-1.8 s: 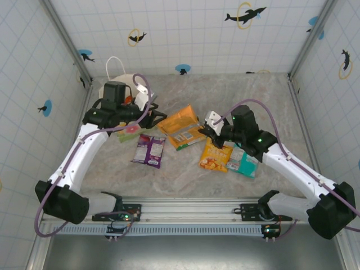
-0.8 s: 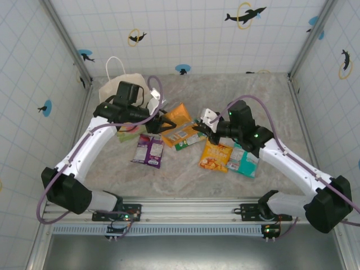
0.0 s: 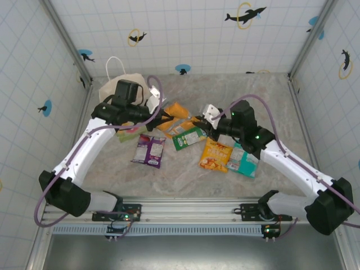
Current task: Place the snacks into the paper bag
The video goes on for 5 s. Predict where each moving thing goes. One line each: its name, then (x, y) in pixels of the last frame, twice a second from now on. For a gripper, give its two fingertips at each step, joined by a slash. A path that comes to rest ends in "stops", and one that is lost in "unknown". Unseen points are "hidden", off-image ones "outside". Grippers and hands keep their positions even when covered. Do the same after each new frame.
large orange snack pouch: (175, 120) (173, 94) (145, 52) (133, 72) (125, 91) hidden hidden hidden hidden hidden hidden
robot's left gripper: (173, 118)/(173, 118) (164, 95)/(164, 95) (137, 56)/(137, 56) (119, 66)/(119, 66) (117, 92)/(117, 92) (110, 86)/(121, 92) (116, 72)/(129, 77) (128, 94)/(139, 99) (134, 119)/(143, 121) (135, 138)/(143, 136) (136, 138)/(144, 136)
robot's right gripper: (193, 124)/(195, 119) (202, 123)/(210, 113) (201, 122)/(209, 113) (201, 125)/(208, 116) (197, 129)/(204, 120) (195, 131)/(201, 122) (185, 135)/(191, 128) (170, 148)/(177, 145) (164, 153)/(173, 154) (162, 156)/(170, 158) (157, 151)/(163, 153)

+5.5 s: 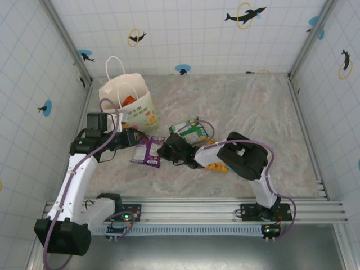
purple snack packet: (148, 151) (150, 149) (159, 151) (169, 148) (178, 144) (183, 145) (185, 148) (184, 154) (183, 154) (180, 152) (184, 123)
robot's left gripper: (137, 138)/(144, 135) (137, 138)/(144, 135) (137, 131)/(144, 130) (141, 131)/(148, 131) (147, 132)/(153, 134) (155, 137)/(161, 142) (161, 140)/(166, 149) (164, 145)/(167, 155) (171, 149)/(172, 156) (172, 149)/(172, 150) (174, 123)/(174, 123)
robot's right gripper: (158, 151)/(158, 151) (158, 148)/(158, 148) (165, 149)/(165, 149) (169, 147)/(170, 147) (181, 142)/(181, 142) (190, 141)/(190, 141) (192, 148)/(192, 148) (190, 152)/(190, 152) (188, 152)/(188, 152) (187, 149)/(188, 144) (203, 135)/(211, 126)

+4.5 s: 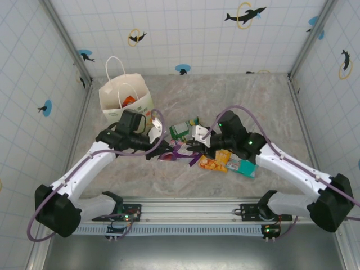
purple snack packet: (180, 152) (184, 123) (165, 89) (137, 67) (125, 71) (120, 83) (119, 98) (119, 107) (119, 107) hidden hidden
robot's left gripper: (172, 149)/(172, 150) (174, 122)/(174, 123) (158, 89)/(159, 89) (129, 66)/(130, 65) (117, 69)/(118, 68) (112, 82)/(113, 81) (117, 91)/(119, 89) (111, 84)/(117, 77) (123, 79)/(128, 74) (145, 85)/(150, 82) (152, 98)/(159, 97)
robot's right gripper: (187, 149)/(188, 143) (203, 135)/(211, 126) (214, 126)/(225, 123) (211, 129)/(220, 126) (208, 131)/(217, 127) (205, 132)/(214, 128) (204, 133)/(213, 129) (203, 133)/(213, 129) (203, 134)/(212, 130) (202, 132)/(213, 130) (200, 127)/(211, 125)

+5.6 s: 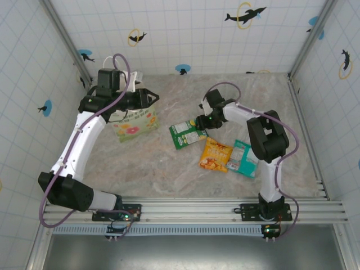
green snack packet: (188, 133) (187, 133) (190, 134) (199, 133) (191, 128) (180, 133) (177, 133) (176, 112) (176, 91) (146, 80) (117, 68)
yellow-orange snack packet: (215, 156) (215, 156) (215, 161) stops
robot's left gripper: (152, 99)/(159, 98) (152, 97)/(159, 96) (153, 100)/(159, 99) (154, 100)/(160, 100) (166, 104)/(171, 109) (174, 116)/(178, 125) (179, 129)/(181, 134) (180, 118)/(181, 120) (174, 86)/(176, 87) (141, 56)/(144, 57) (111, 59)/(114, 58)
robot's right gripper: (197, 128)/(207, 126) (197, 128)/(201, 128) (202, 131)/(202, 130) (206, 132)/(206, 132) (203, 130)/(203, 130) (194, 131)/(194, 131) (191, 130)/(191, 130) (194, 122)/(197, 114) (200, 118)/(207, 111) (193, 123)/(201, 115) (187, 128)/(195, 120)

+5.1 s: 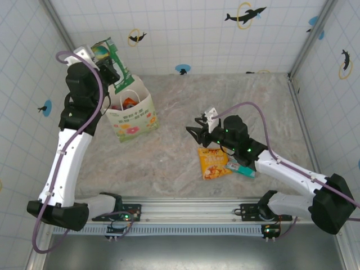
green snack packet: (111, 66) (100, 67) (112, 78) (122, 98) (124, 108) stops
robot's left gripper: (107, 60)/(110, 58) (94, 63)/(97, 62) (114, 72)/(117, 71) (110, 71)/(120, 69) (125, 67)/(136, 66) (163, 87)/(172, 89) (193, 127)/(200, 128) (188, 154)/(196, 152) (191, 156)/(198, 153) (194, 159)/(200, 156) (205, 159)/(209, 156)
robot's right gripper: (187, 128)/(195, 120) (184, 131)/(192, 123) (184, 132)/(192, 124) (185, 132)/(193, 124) (186, 130)/(195, 123) (211, 132)/(222, 131) (227, 147)/(237, 150) (225, 156)/(234, 158) (224, 160)/(233, 163) stops

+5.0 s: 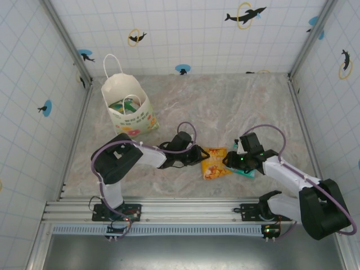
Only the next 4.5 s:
yellow-orange snack packet: (215, 163) (218, 153) (201, 103) (154, 75) (121, 70) (123, 89) (130, 98) (129, 100) stops
robot's left gripper: (205, 159)/(209, 156) (214, 148)/(215, 147) (200, 99)/(201, 99) (144, 60)/(146, 59) (116, 65)/(117, 65) (109, 79)/(121, 77) (116, 68)/(128, 66) (159, 72)/(168, 72) (213, 105)/(221, 106) (229, 135)/(236, 136)
robot's right gripper: (223, 161)/(231, 163) (222, 158)/(232, 160) (222, 132)/(232, 134) (206, 132)/(214, 132) (192, 126)/(200, 125) (190, 127)/(199, 125) (193, 126)/(202, 124) (219, 121)/(229, 123) (257, 146)/(266, 153) (255, 161)/(262, 169)

